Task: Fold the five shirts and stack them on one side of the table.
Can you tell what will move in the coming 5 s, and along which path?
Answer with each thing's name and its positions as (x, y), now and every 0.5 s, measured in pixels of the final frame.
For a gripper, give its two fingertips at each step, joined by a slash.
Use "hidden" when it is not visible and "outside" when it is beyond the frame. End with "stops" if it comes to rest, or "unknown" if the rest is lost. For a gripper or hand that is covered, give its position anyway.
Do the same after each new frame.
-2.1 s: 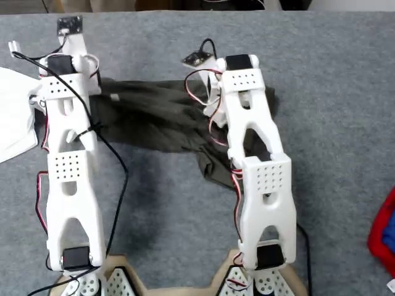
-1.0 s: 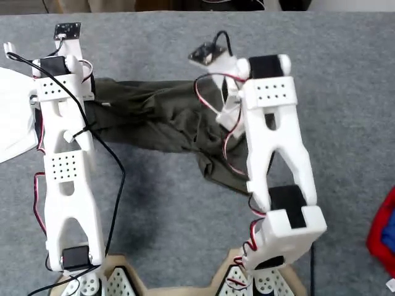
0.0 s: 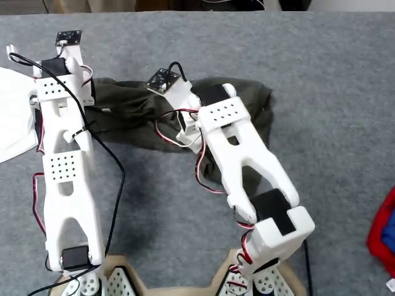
dark green T-shirt: (184, 125) (184, 125) (184, 115) (184, 105) (184, 95) (185, 85) (188, 80) (185, 97) (186, 111) (186, 114) (185, 118)
left gripper: (88, 115)/(84, 115) (88, 115)/(84, 115) (88, 79)/(84, 79) (88, 42)/(84, 42) (91, 17)/(86, 17) (97, 9)/(93, 9) (111, 7)/(107, 7) (90, 17)/(86, 17) (99, 83)/(94, 83) (98, 96)/(93, 96) (96, 110)/(92, 110)
right gripper: (202, 139)/(194, 149) (200, 139)/(196, 143) (217, 102)/(213, 106) (233, 66)/(230, 70) (247, 37)/(244, 40) (257, 20)/(254, 23) (261, 14)/(258, 17) (249, 46)/(246, 49) (251, 75)/(248, 78) (256, 96)/(253, 99) (260, 117)/(257, 120)

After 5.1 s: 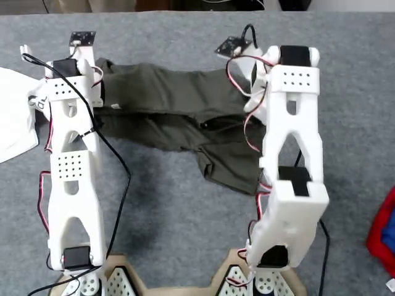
left gripper: (96, 112)/(92, 112) (98, 121)/(94, 121) (99, 123)/(94, 123) (100, 124)/(90, 123) (99, 125)/(86, 124) (100, 120)/(82, 118) (101, 107)/(81, 107) (104, 102)/(84, 104) (104, 102)/(85, 104) (111, 108)/(92, 107) (111, 108)/(92, 107)
right gripper: (261, 121)/(258, 124) (259, 158)/(256, 161) (254, 176)/(251, 179) (254, 177)/(251, 180) (254, 176)/(250, 180) (260, 169)/(254, 176) (270, 139)/(259, 144) (272, 114)/(258, 116) (272, 100)/(257, 100) (258, 103)/(244, 103) (257, 106)/(252, 105)

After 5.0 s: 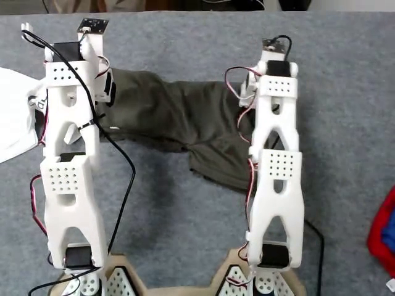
dark green T-shirt: (184, 121) (189, 121) (193, 121) (193, 122) (200, 123) (226, 125) (230, 125) (229, 125) (224, 125) (219, 125) (216, 125)
left gripper: (111, 108)/(92, 107) (111, 108)/(92, 107) (111, 108)/(92, 107) (111, 108)/(92, 107) (111, 108)/(92, 107) (115, 108)/(96, 107) (136, 109)/(118, 107) (167, 117)/(150, 113) (152, 122)/(140, 119) (137, 127)/(130, 125) (133, 116)/(125, 116)
right gripper: (257, 106)/(252, 105) (263, 105)/(258, 105) (267, 106)/(262, 106) (266, 109)/(261, 108) (278, 109)/(274, 108) (312, 113)/(308, 112) (321, 109)/(314, 108) (322, 96)/(310, 95) (308, 102)/(299, 102) (294, 107)/(288, 108) (283, 107)/(277, 109)

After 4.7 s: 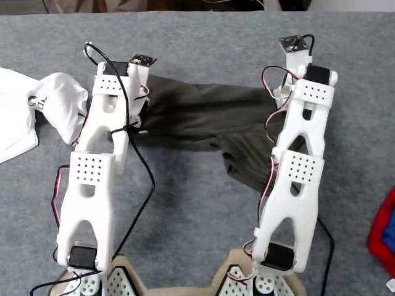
dark green T-shirt: (217, 125) (216, 125) (215, 125) (215, 125) (212, 125) (212, 125) (212, 126) (210, 128) stops
left gripper: (131, 129)/(127, 128) (134, 108)/(124, 107) (135, 94)/(124, 94) (129, 107)/(124, 106) (124, 109)/(114, 107) (127, 120)/(113, 117) (129, 138)/(119, 136) (123, 148)/(115, 146) (110, 162)/(101, 161) (97, 178)/(85, 178) (84, 193)/(69, 196)
right gripper: (289, 110)/(284, 111) (279, 105)/(272, 108) (270, 107)/(262, 111) (264, 129)/(259, 132) (261, 120)/(254, 125) (259, 120)/(251, 127) (266, 123)/(261, 126) (278, 115)/(273, 119) (278, 134)/(273, 140) (274, 160)/(269, 169) (270, 185)/(265, 197)

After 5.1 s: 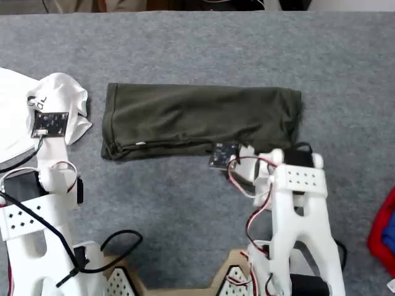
dark green T-shirt: (210, 128) (210, 128) (210, 128) (209, 127) (204, 122) (202, 120) stops
left gripper: (81, 196)/(65, 199) (81, 196)/(65, 199) (81, 196)/(65, 199) (81, 196)/(65, 199) (81, 196)/(65, 199) (81, 196)/(65, 199) (86, 198)/(70, 200) (90, 190)/(73, 193) (94, 179)/(76, 183) (113, 155)/(91, 158) (124, 133)/(103, 135)
right gripper: (269, 191)/(264, 203) (260, 189)/(257, 201) (259, 189)/(257, 193) (259, 181)/(257, 185) (263, 151)/(261, 155) (264, 119)/(262, 123) (263, 105)/(261, 109) (275, 104)/(271, 110) (292, 105)/(285, 113) (299, 97)/(289, 103) (300, 92)/(288, 96)

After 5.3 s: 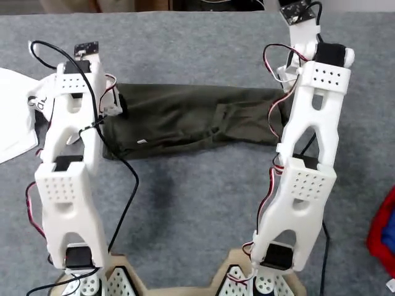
dark green T-shirt: (200, 118) (200, 118) (194, 118) (192, 117) (210, 113) (227, 110) (236, 110) (237, 114) (238, 119) stops
left gripper: (126, 122)/(106, 126) (119, 125)/(109, 127) (109, 116)/(104, 117) (122, 107)/(118, 107) (175, 108)/(171, 107) (228, 109)/(224, 107) (259, 114)/(255, 112) (250, 110)/(246, 108) (221, 102)/(217, 101) (200, 109)/(196, 109) (188, 104)/(184, 104)
right gripper: (300, 92)/(288, 96) (300, 92)/(288, 96) (316, 90)/(303, 92) (346, 88)/(333, 86) (361, 89)/(348, 87) (377, 91)/(364, 87) (387, 93)/(374, 89) (385, 93)/(372, 89) (350, 92)/(338, 92) (285, 96)/(275, 102) (275, 88)/(267, 95)

